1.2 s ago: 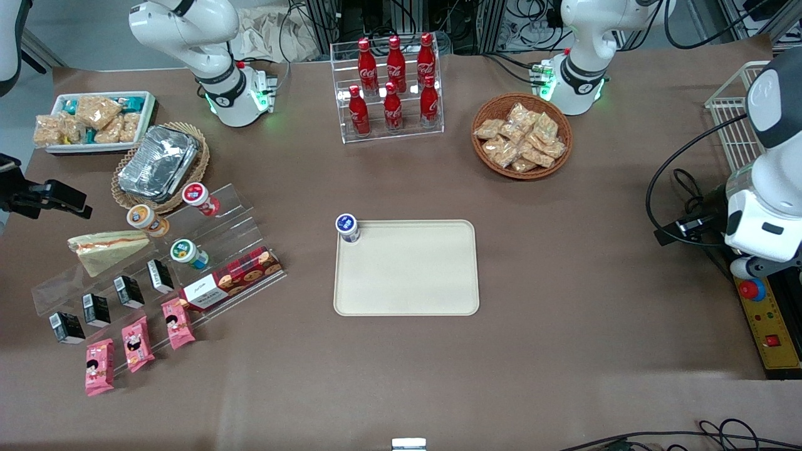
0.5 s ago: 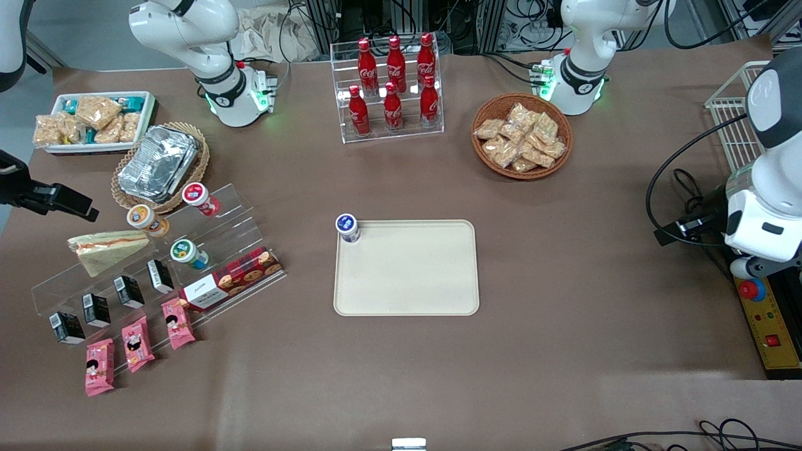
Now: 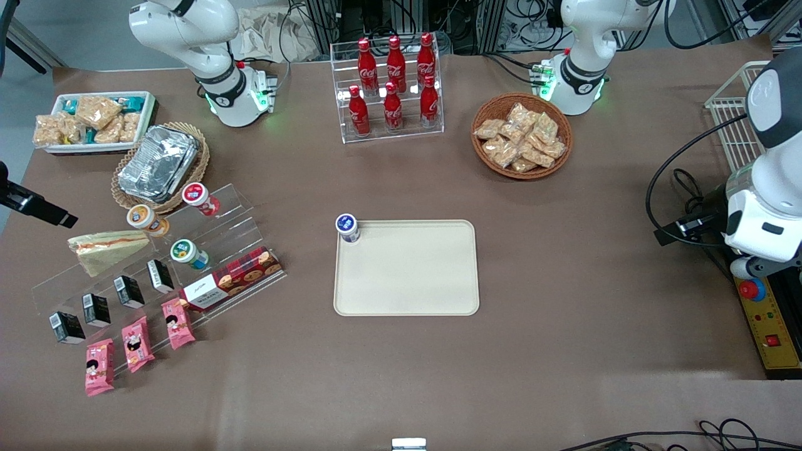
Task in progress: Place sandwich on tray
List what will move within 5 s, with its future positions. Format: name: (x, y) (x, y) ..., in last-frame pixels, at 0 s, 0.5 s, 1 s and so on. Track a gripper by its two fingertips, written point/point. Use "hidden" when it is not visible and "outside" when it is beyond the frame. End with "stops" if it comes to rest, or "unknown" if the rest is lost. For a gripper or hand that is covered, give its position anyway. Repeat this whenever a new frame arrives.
wrapped triangular sandwich: (107, 249) (107, 249) (107, 249) (107, 249) (107, 249) (107, 249) (107, 248) (100, 248) (78, 252) (44, 255) (137, 260)
gripper: (38, 204)/(74, 223) (59, 202)/(80, 237) (60, 205)/(76, 241) (73, 212)/(88, 245) (88, 216)/(102, 246) (94, 220)/(107, 249) (92, 229)/(106, 255) (97, 237)/(106, 254) (67, 248)/(75, 258) (27, 248)/(42, 260) (78, 262)/(97, 271)

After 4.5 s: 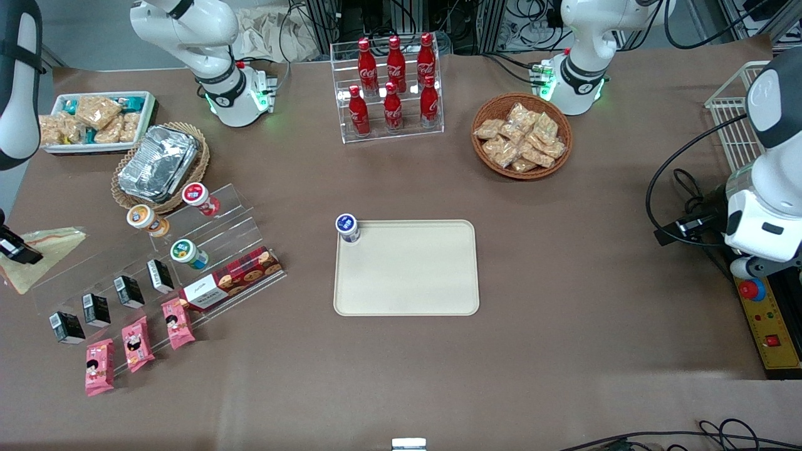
wrapped triangular sandwich: (39, 254) (132, 260) (225, 266) (318, 270) (387, 272) (410, 278) stops
gripper: (26, 248)/(40, 260) (74, 262)/(92, 270) (196, 259)/(217, 259) (309, 257)/(327, 250) (374, 266)/(386, 256) (399, 282)/(405, 269) (408, 289)/(410, 276) (410, 291)/(414, 265) (407, 296)/(410, 269) (381, 273)/(395, 244) (294, 244)/(327, 217)

